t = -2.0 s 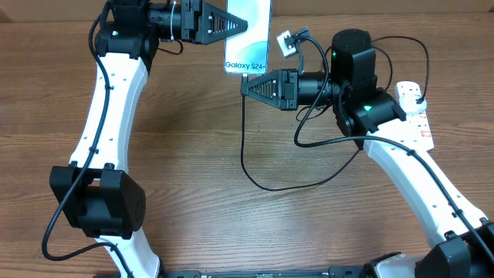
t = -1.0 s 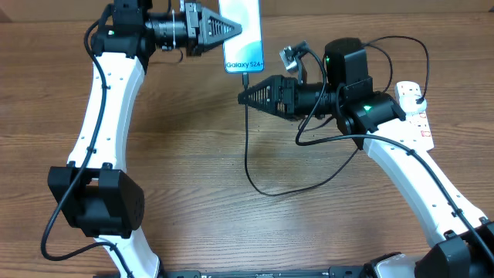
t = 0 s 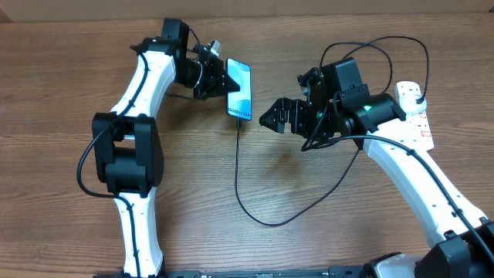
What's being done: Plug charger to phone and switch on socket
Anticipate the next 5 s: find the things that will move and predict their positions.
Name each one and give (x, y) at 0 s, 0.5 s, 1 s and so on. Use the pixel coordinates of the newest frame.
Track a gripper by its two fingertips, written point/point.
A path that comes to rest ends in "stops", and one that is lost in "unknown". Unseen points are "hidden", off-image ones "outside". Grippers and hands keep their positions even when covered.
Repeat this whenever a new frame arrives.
Galaxy phone with blue screen: (239, 90) (240, 96) (241, 103) (242, 109) stops
robot's left gripper: (237, 87)/(237, 87) (235, 95)/(236, 95) (241, 105)/(242, 105) (234, 108)/(240, 106) (221, 111)/(245, 103) (198, 71)/(231, 66) (166, 40)/(207, 36) stops
robot's right gripper: (263, 122)/(293, 128) (264, 120)/(294, 126) (264, 120)/(294, 126) (266, 122)/(296, 128) (303, 120)/(334, 135) (397, 91)/(430, 117) (427, 86)/(456, 115) (432, 88)/(462, 115) (448, 106)/(473, 135) (438, 112)/(461, 140) (427, 114)/(450, 141)

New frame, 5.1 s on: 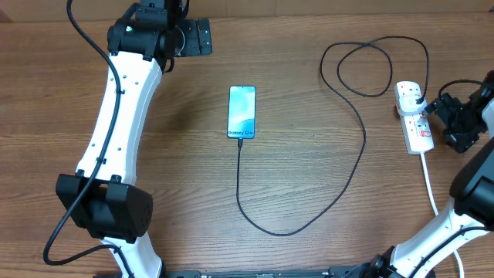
robot's right gripper: (427, 114)/(449, 141) (426, 114)/(448, 141) (425, 114)/(448, 141) (425, 114)/(449, 140) (422, 115)/(447, 140) (412, 119)/(437, 145) (431, 108)/(458, 137) (398, 118)/(432, 145) (367, 153)/(403, 178) (367, 153)/(403, 179) (375, 150)/(413, 171)

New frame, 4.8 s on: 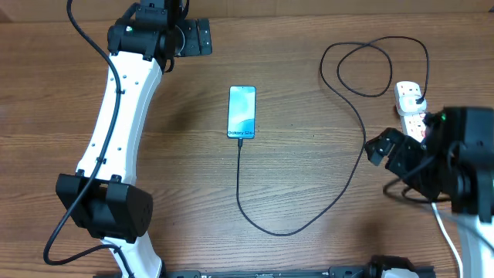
robot's right gripper: (369, 147)/(406, 170) (388, 162)/(428, 182) (374, 158)/(416, 164) (364, 150)/(407, 150) (362, 156)/(405, 152) (355, 152)/(394, 148) (350, 156)/(390, 153) stops

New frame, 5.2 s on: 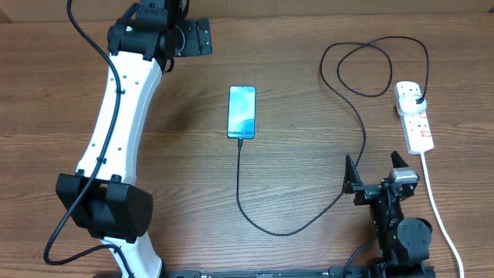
robot's left gripper: (165, 41)/(206, 36) (160, 40)/(202, 36) (148, 59)/(191, 62) (106, 112)/(156, 108) (99, 138)/(148, 129) (108, 152)/(154, 144) (117, 152)/(161, 145) (120, 159)/(163, 153) (119, 161)/(161, 155) (115, 161)/(158, 155) (119, 165)/(161, 160)

